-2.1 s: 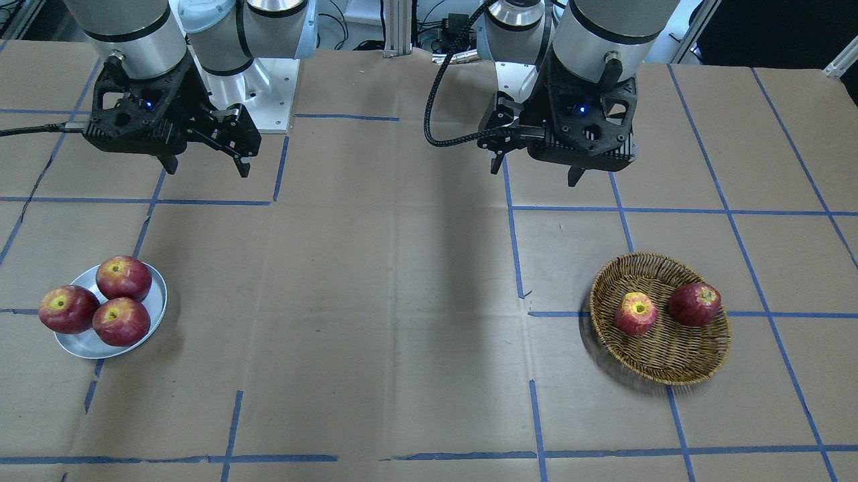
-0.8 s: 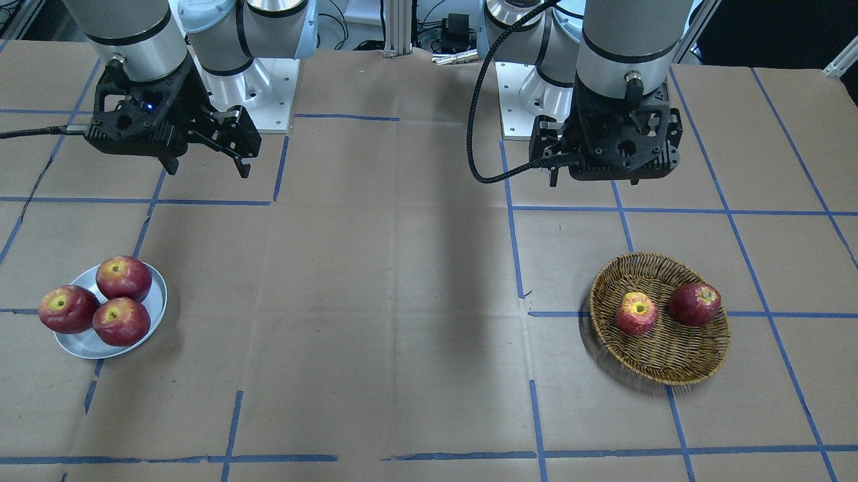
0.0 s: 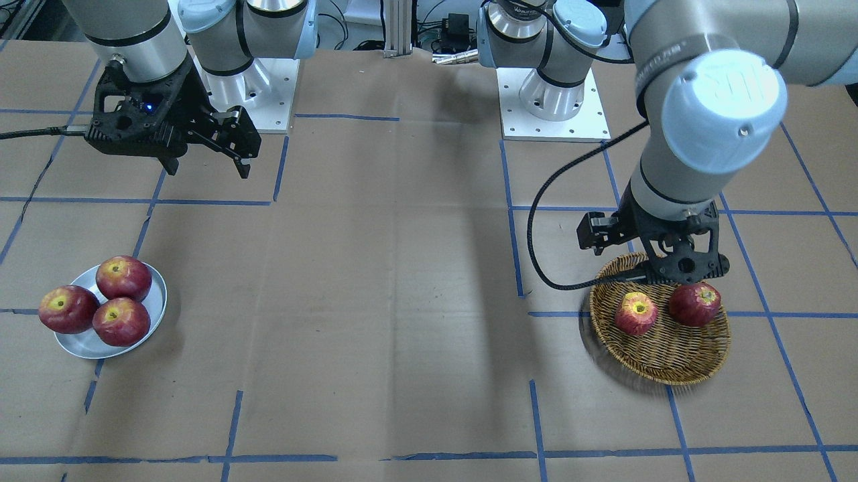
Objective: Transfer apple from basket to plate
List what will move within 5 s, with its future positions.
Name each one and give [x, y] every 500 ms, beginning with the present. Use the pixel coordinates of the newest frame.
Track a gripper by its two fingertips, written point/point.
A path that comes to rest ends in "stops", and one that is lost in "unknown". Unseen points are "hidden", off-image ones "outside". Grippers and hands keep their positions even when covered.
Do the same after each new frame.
red-yellow apple: [635, 313] [635, 313] [635, 313] [635, 313] [635, 313] [636, 317] [637, 322] [511, 312] [434, 314] [392, 325] [389, 328]
robot's left gripper: [663, 243]/[599, 250] [676, 302]/[623, 300] [679, 331]/[629, 323] [672, 328]/[622, 320] [656, 317]/[609, 309] [645, 316]/[615, 310] [642, 325]/[611, 323] [528, 310]/[498, 313] [424, 319]/[396, 321] [405, 326]/[377, 327] [402, 327]/[373, 328]

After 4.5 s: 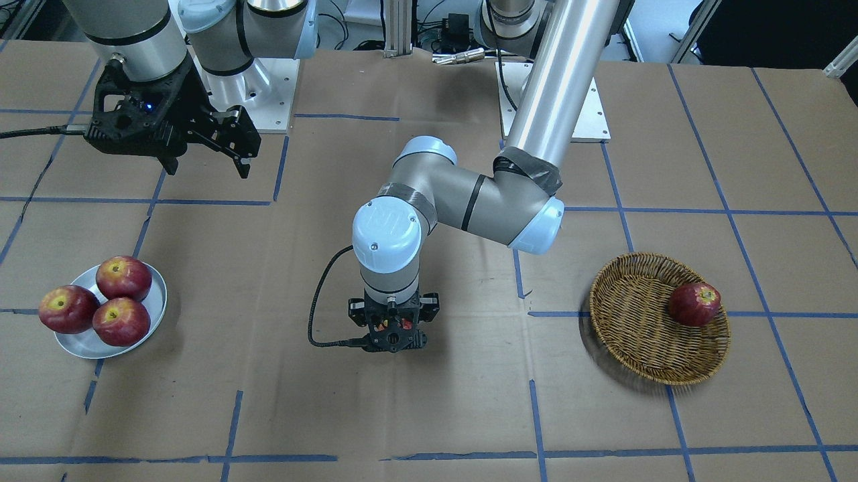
robot's left gripper: [404, 326]/[377, 327] [403, 326]/[373, 328] [413, 318]/[364, 320] [444, 278]/[388, 277] [531, 184]/[468, 176] [569, 131]/[503, 119] [578, 134]/[512, 123] [582, 152]/[521, 141] [583, 156]/[523, 146] [582, 161]/[522, 150] [580, 163]/[520, 152]
robot's right gripper: [244, 174]/[178, 171] [244, 174]/[178, 171] [244, 174]/[178, 171] [244, 174]/[178, 171] [245, 176]/[179, 172] [255, 196]/[189, 191] [315, 229]/[252, 224] [374, 270]/[314, 263] [402, 314]/[347, 308] [406, 331]/[355, 327] [407, 331]/[361, 328]

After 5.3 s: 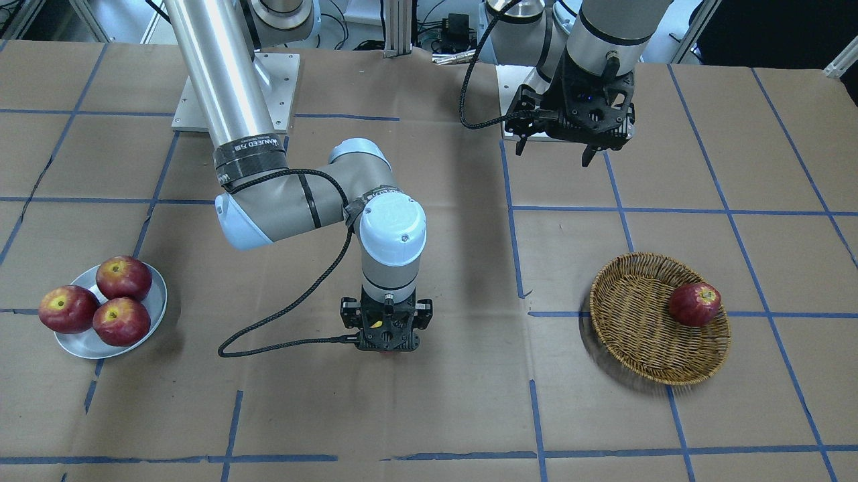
red-yellow apple: [387, 332] [368, 330] [223, 303] [101, 282] [85, 287] [72, 290] [79, 289] stops
robot's right gripper: [403, 332]/[365, 331] [389, 332]/[357, 331] [262, 297]/[223, 296] [110, 279]/[67, 280] [74, 283]/[37, 285] [91, 291]/[57, 294] [96, 293]/[62, 296] [98, 290]/[40, 294] [81, 270]/[15, 273] [131, 213]/[62, 214] [226, 178]/[158, 178]

